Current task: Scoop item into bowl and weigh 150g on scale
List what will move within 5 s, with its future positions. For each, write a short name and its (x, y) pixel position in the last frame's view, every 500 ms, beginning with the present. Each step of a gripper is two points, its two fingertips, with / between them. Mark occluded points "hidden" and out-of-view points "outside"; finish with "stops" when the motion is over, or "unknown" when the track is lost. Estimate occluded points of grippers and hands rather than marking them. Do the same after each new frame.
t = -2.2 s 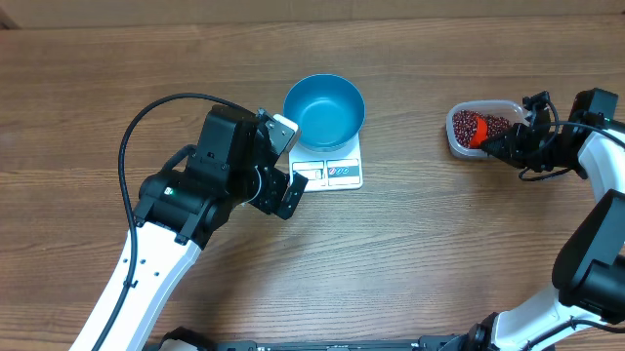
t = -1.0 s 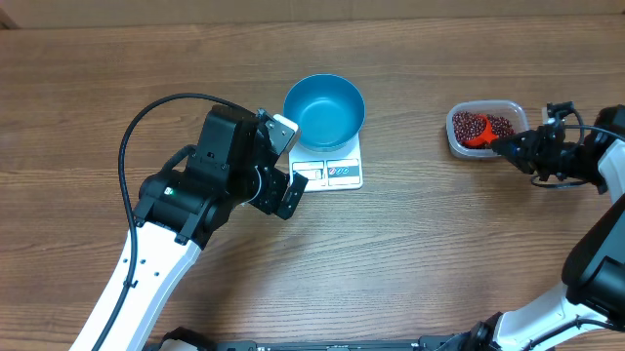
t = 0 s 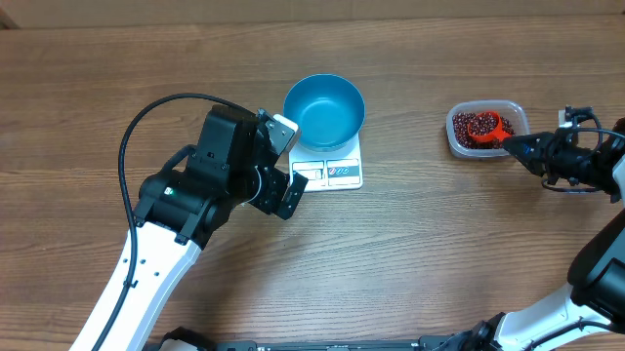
red measuring scoop: (489, 129) (486, 120) (447, 115) (398, 109) (348, 95) (340, 98) stops
robot's right gripper: (504, 144)/(504, 144) (502, 138)/(502, 138) (478, 136)/(478, 136) (416, 123)/(416, 123) (369, 108)/(369, 108) (363, 110)/(363, 110) (365, 108)/(365, 108) (358, 116)/(358, 116) stops

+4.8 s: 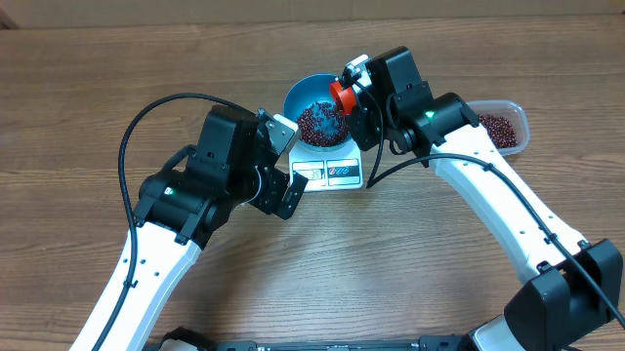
red measuring scoop: (344, 98) (334, 106) (334, 103) (335, 110) (339, 107) (399, 100) (473, 92) (529, 92) (522, 106) (509, 110) (499, 113)
robot's right gripper: (357, 118)/(357, 118) (349, 124)/(349, 124) (349, 123)/(349, 123) (351, 127)/(351, 127) (354, 124)/(354, 124) (371, 118)/(371, 118) (464, 104)/(464, 104) (524, 119)/(524, 119) (510, 130)/(510, 130) (501, 135)/(501, 135) (501, 136)/(501, 136)

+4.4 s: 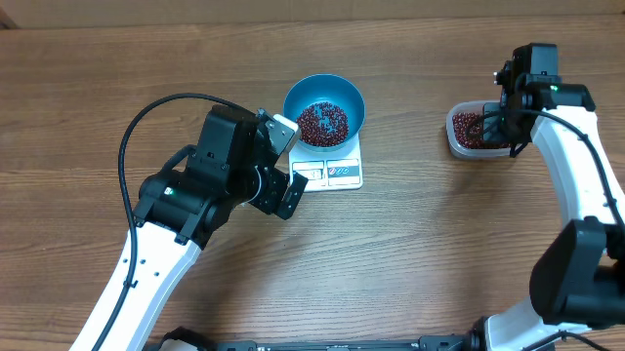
red measuring scoop: (511, 109) (501, 113) (491, 116) (482, 119) (482, 122) (482, 126) (481, 130) stops
robot's right gripper: (501, 132)/(501, 132) (503, 135)/(503, 135) (484, 141)/(484, 141) (467, 145)/(467, 145) (470, 140)/(470, 140) (473, 141)/(473, 141) (480, 146)/(480, 146) (481, 147)/(481, 147) (481, 145)/(481, 145) (480, 144)/(480, 144) (487, 145)/(487, 145)

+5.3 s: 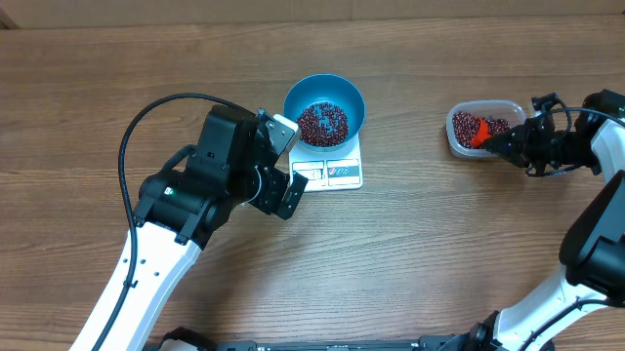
red measuring scoop: (481, 135) (482, 135) (485, 134) (488, 131) (490, 129) (485, 124) (472, 117) (458, 111) (412, 98) (368, 98) (342, 107)
robot's right gripper: (484, 145)/(484, 145) (487, 146)/(487, 146) (493, 147)/(493, 147) (494, 143)/(494, 143) (506, 143)/(506, 143) (504, 141)/(504, 141) (504, 140)/(504, 140) (495, 130)/(495, 130) (432, 118)/(432, 118) (370, 106)/(370, 106) (360, 118)/(360, 118)

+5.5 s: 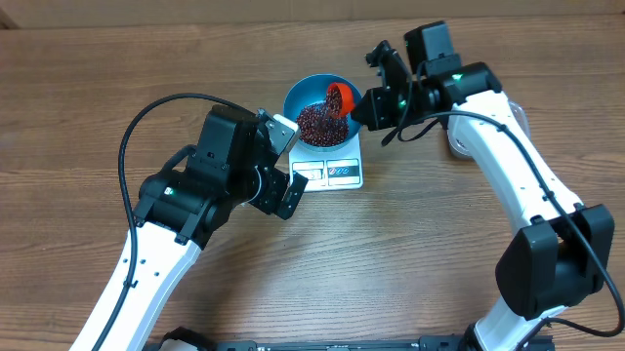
red measuring scoop: (342, 101) (339, 104) (343, 96) (341, 96) (339, 97) (337, 99) (350, 93) (426, 81) (502, 94) (489, 115) (483, 121)
robot's right gripper: (355, 116)/(355, 116) (353, 119)/(353, 119) (353, 115)/(353, 115) (351, 119)/(351, 119) (352, 118)/(352, 118) (352, 118)/(352, 118) (350, 120)/(350, 120) (443, 92)/(443, 92) (498, 130)/(498, 130) (489, 143)/(489, 143) (471, 146)/(471, 146)

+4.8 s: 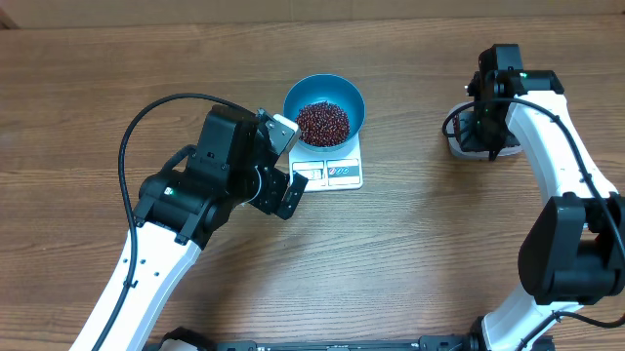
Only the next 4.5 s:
red measuring scoop: (485, 119) (479, 123) (475, 129) (476, 131) (478, 134) (478, 134) (482, 134) (486, 132) (484, 124) (470, 111)
robot's right gripper: (477, 146)/(477, 146) (469, 143)/(469, 143) (474, 140)/(474, 140) (476, 142)/(476, 142) (482, 146)/(482, 146) (483, 146)/(483, 146) (494, 148)/(494, 148) (501, 145)/(501, 145) (499, 139)/(499, 139) (495, 129)/(495, 129)

